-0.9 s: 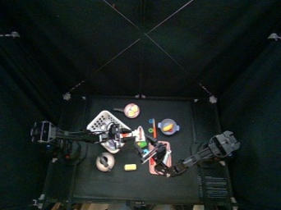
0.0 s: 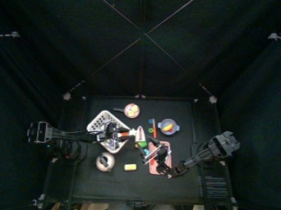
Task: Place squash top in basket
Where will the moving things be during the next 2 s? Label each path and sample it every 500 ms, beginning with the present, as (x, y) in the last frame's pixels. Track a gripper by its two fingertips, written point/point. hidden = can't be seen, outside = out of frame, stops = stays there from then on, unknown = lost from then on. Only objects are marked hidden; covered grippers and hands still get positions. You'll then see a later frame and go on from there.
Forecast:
green and white squash top: (133, 132) (125, 129) (117, 125) (113, 128) (112, 130)
left gripper: (130, 131)/(132, 136) (123, 127)/(126, 132) (115, 124)/(119, 128) (111, 127)/(115, 131) (110, 127)/(113, 134)
right gripper: (137, 145)/(148, 137) (139, 148)/(151, 138) (141, 151)/(153, 139) stops

